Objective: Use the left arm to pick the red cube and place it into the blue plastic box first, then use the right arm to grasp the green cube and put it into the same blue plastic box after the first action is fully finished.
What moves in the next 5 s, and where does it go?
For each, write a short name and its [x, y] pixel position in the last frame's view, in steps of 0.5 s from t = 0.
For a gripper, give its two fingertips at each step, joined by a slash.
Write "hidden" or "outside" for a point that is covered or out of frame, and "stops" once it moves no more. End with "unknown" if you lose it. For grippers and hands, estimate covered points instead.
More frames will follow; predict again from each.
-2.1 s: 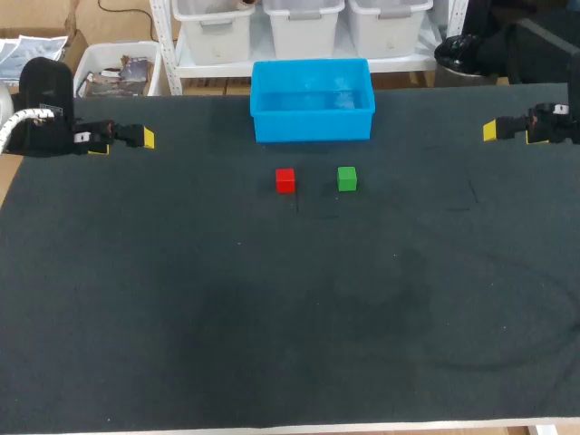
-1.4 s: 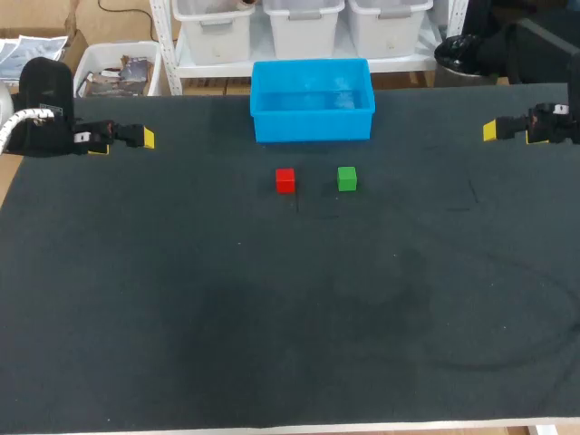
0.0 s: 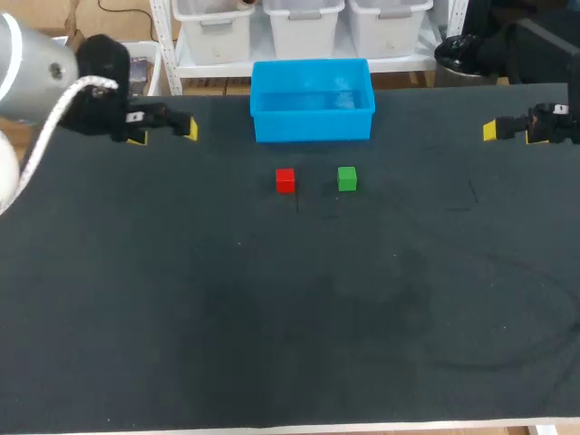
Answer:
robot's left gripper: [143, 140]/[190, 135] [167, 142]/[218, 137] [192, 144]/[245, 138] [210, 147]/[264, 150] [227, 152]/[281, 155] [241, 154]/[295, 154] [243, 153]/[297, 152] [238, 153]/[292, 150] [243, 154]/[296, 150] [253, 160]/[304, 158] [259, 168]/[309, 165]

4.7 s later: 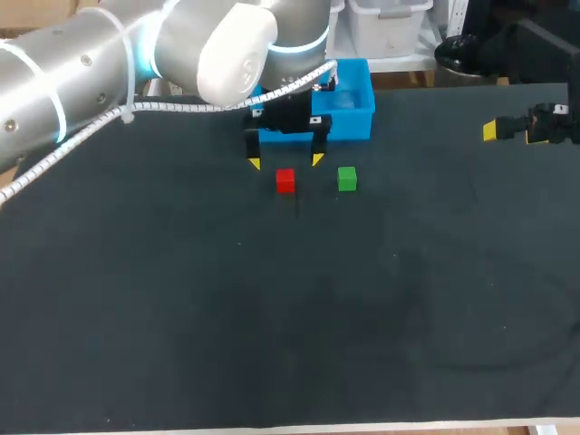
red cube: [285, 180] [285, 180] [285, 180] [284, 180] [283, 180] [284, 165] [284, 131] [290, 104] [295, 75] [295, 59] [293, 67]
robot's left gripper: [257, 165]/[308, 162] [257, 173]/[306, 170] [253, 185]/[302, 181] [250, 189]/[299, 185] [266, 190]/[290, 188] [272, 175]/[289, 174] [271, 141]/[289, 138] [280, 116]/[297, 112] [286, 87]/[302, 82] [288, 71]/[303, 65] [283, 76]/[298, 69]

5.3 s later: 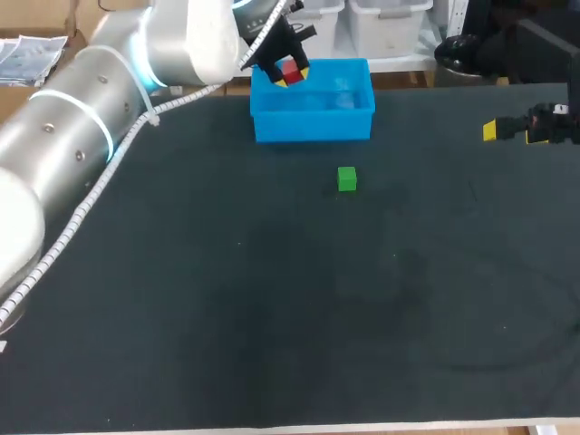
red cube: [292, 73] [293, 107] stops
robot's left gripper: [285, 84]/[299, 77] [275, 88]/[308, 73] [273, 86]/[318, 72] [269, 93]/[316, 82] [257, 110]/[305, 100] [252, 123]/[299, 120] [250, 126]/[297, 123] [251, 127]/[293, 132] [248, 128]/[279, 141] [239, 133]/[262, 150] [239, 134]/[261, 152]

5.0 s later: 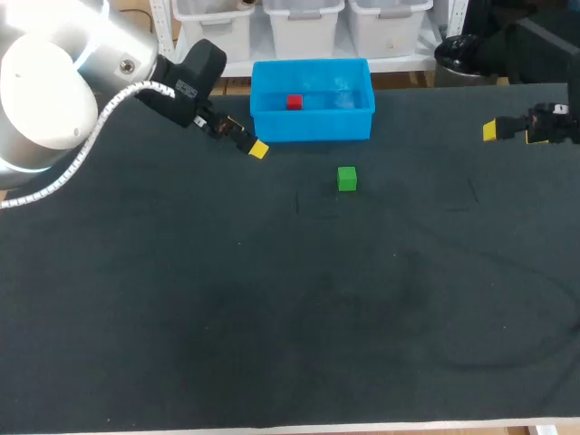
robot's right gripper: [486, 134]/[527, 137] [480, 153]/[522, 157] [429, 147]/[474, 147] [391, 141]/[437, 140] [358, 145]/[408, 143] [336, 146]/[388, 144] [328, 141]/[381, 137] [327, 141]/[380, 137] [335, 151]/[387, 143] [331, 157]/[381, 150] [331, 176]/[381, 171]

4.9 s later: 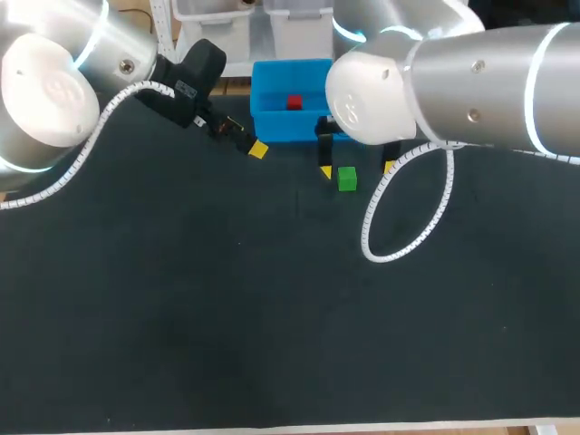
green cube: [347, 179] [347, 179] [347, 179] [347, 179] [348, 179] [362, 164] [367, 129] [359, 107] [351, 85] [343, 63] [338, 70]
robot's right gripper: [333, 175]/[383, 170] [323, 176]/[372, 171] [323, 177]/[371, 174] [325, 181]/[373, 181] [340, 186]/[358, 187] [353, 172]/[371, 172] [358, 139]/[376, 138] [357, 108]/[375, 106] [349, 84]/[365, 81] [334, 72]/[349, 70] [326, 76]/[340, 74]

